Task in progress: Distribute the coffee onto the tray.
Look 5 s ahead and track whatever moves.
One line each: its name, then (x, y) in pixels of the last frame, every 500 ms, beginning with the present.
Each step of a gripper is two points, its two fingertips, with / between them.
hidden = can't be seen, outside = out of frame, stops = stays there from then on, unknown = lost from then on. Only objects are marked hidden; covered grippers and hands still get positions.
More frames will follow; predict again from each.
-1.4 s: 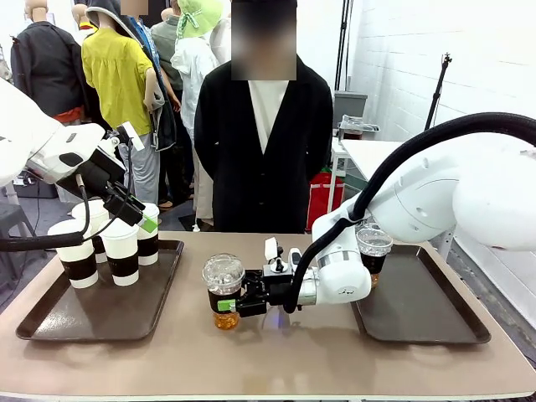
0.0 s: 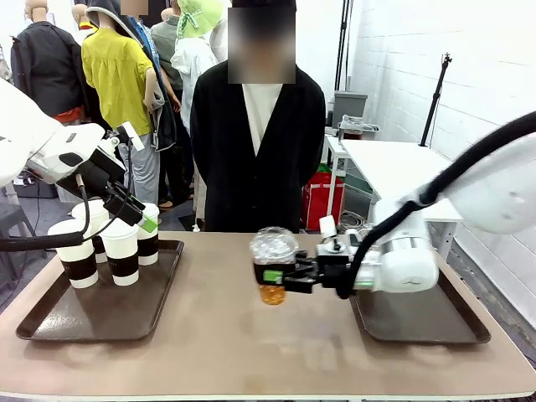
clear cup of iced coffee: (273, 265) (326, 263) (336, 266) (344, 267) (369, 272) (379, 278) (384, 283) (386, 286) stops
robot's right gripper: (261, 268)/(261, 277) (314, 265)/(316, 273) (327, 268)/(329, 277) (330, 269)/(331, 277) (360, 270)/(362, 278) (376, 282)/(378, 291) (376, 283)/(378, 291) (375, 287)/(377, 295) (377, 285)/(382, 298) (385, 287)/(391, 302) (404, 292)/(409, 306)

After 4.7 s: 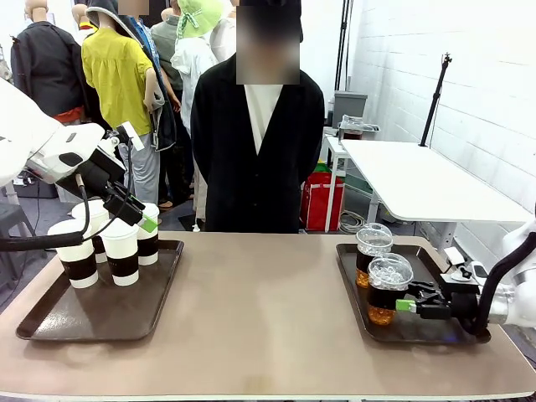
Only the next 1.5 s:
robot's right gripper: (391, 289)/(397, 304) (410, 292)/(415, 307) stops

